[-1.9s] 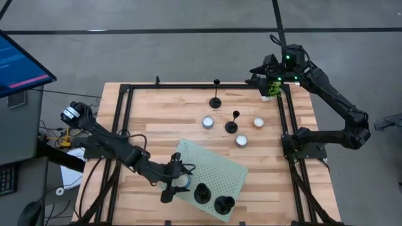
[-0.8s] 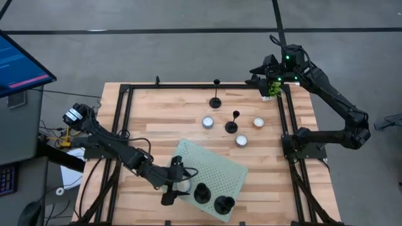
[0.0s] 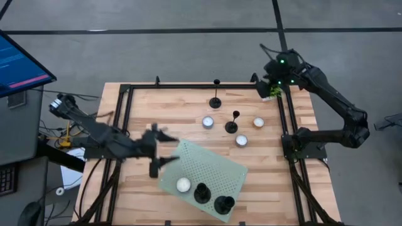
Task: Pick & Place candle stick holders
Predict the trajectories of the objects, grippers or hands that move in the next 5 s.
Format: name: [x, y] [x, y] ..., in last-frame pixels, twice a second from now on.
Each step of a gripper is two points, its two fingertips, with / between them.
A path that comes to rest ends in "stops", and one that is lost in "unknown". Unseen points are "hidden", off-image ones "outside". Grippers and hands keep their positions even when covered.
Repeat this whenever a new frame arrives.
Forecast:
white candle in grey tin: [241, 141] [241, 141] [241, 141] [241, 141] [241, 141] [241, 141] [241, 141] [240, 142] [240, 137] [240, 129] [236, 122]
left gripper: [179, 139]/[180, 157] [156, 100]/[163, 113] [156, 98]/[163, 110] [154, 96]/[163, 108] [153, 95]/[162, 106] stops
right gripper: [262, 77]/[256, 84] [259, 96]/[254, 107] [252, 120]/[248, 132] [247, 124]/[243, 137] [241, 128]/[239, 141] [240, 132]/[235, 145] [242, 134]/[236, 147] [243, 135]/[236, 148] [241, 131]/[236, 143] [238, 122]/[235, 134] [230, 115]/[228, 128]

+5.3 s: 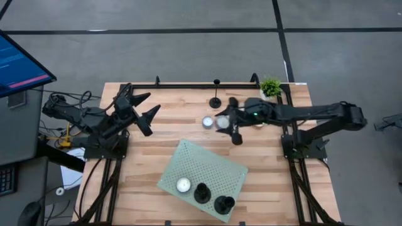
white candle in grey tin: [222, 122] [199, 138] [184, 154] [179, 162] [180, 160] [182, 158] [182, 159] [182, 159] [182, 159] [182, 159] [181, 163]
left gripper: [151, 93]/[161, 104] [151, 93]/[161, 104] [151, 93]/[161, 105] [151, 94]/[161, 105] [151, 94]/[161, 105] [151, 94]/[161, 105] [155, 97]/[164, 107] [170, 112]/[175, 119] [186, 128]/[187, 131] [192, 141]/[191, 143] [188, 151]/[186, 152]
right gripper: [215, 116]/[215, 131] [188, 133]/[194, 148] [174, 150]/[181, 164] [169, 158]/[177, 172] [171, 156]/[179, 170] [173, 149]/[181, 163] [182, 136]/[189, 151] [213, 123]/[218, 133] [244, 110]/[246, 115] [257, 105]/[258, 107] [257, 105]/[258, 107]

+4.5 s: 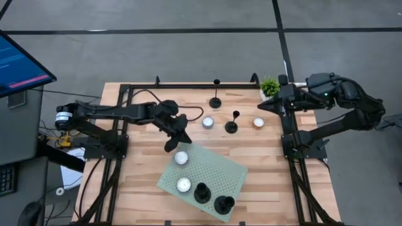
white candle in grey tin: [182, 159] [181, 163] [181, 165] [181, 166] [180, 166] [179, 166] [179, 167] [178, 168] [176, 170] [173, 172] [170, 176]
left gripper: [192, 141]/[191, 143] [188, 151]/[186, 152] [185, 152]/[184, 154] [188, 150]/[188, 152] [193, 157]/[191, 158] [189, 159]/[187, 161] [191, 159]/[189, 160] [193, 158]/[191, 159] [188, 161]/[186, 162] [183, 164]/[181, 166] [180, 170]/[178, 171]

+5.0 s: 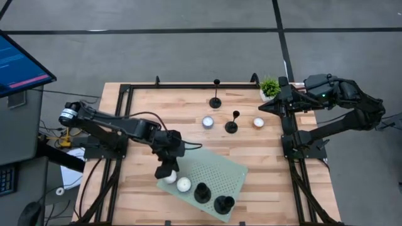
white candle in orange tin: [258, 123] [258, 123] [258, 123] [258, 123] hidden [258, 123] hidden hidden hidden [226, 104] [226, 104]
left gripper: [180, 170]/[178, 171] [178, 145]/[177, 147] [175, 126]/[175, 131] [172, 118]/[172, 128] [172, 116]/[173, 127] [172, 115]/[173, 126] [172, 115]/[173, 126] [172, 114]/[173, 125] [172, 114]/[173, 125] [172, 113]/[174, 124] [171, 110]/[174, 119]
right gripper: [258, 106]/[258, 109] [262, 108]/[261, 114] [264, 112]/[262, 121] [262, 115]/[261, 126] [260, 115]/[261, 125] [258, 116]/[260, 127] [257, 117]/[259, 127] [255, 115]/[255, 124] [250, 106]/[247, 114] [245, 99]/[239, 107] [236, 100]/[232, 110]

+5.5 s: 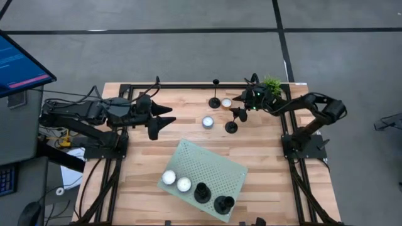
white candle in orange tin: [226, 104] [226, 104] [226, 104] [226, 103] [227, 103] [226, 102] [226, 102] [225, 101] [225, 101] [226, 101] [210, 95]
tall thin black candlestick holder: [215, 96] [215, 96] [215, 96] [215, 96] [215, 96] [215, 96] [214, 96] [214, 96] [214, 96] [214, 96] [204, 98]
right gripper: [232, 99]/[229, 109] [232, 95]/[227, 108] [227, 95]/[224, 107] [227, 95]/[224, 107] [227, 95]/[224, 107] [229, 93]/[225, 105] [232, 90]/[227, 103] [232, 88]/[227, 101] [225, 91]/[222, 103] [223, 94]/[222, 106] [224, 96]/[223, 105]

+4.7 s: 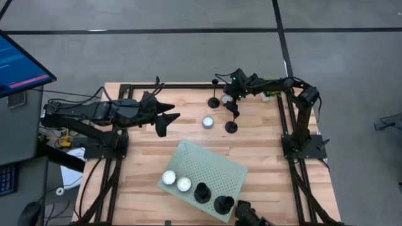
white candle in orange tin: [226, 100] [199, 92] [190, 92] stops
tall thin black candlestick holder: [214, 96] [197, 99] stops
left gripper: [175, 106]/[181, 114] [175, 106]/[181, 114] [177, 105]/[183, 115] [178, 98]/[182, 108] [179, 90]/[181, 101] [180, 91]/[182, 101] [183, 93]/[185, 103] [184, 90]/[187, 101] [186, 88]/[189, 99] stops
right gripper: [224, 94]/[222, 105] [225, 97]/[223, 105] [237, 88]/[234, 95] [246, 82]/[242, 90] [255, 77]/[250, 85] [258, 74]/[253, 82] [258, 72]/[252, 81] [258, 70]/[252, 80] [258, 68]/[252, 78] stops

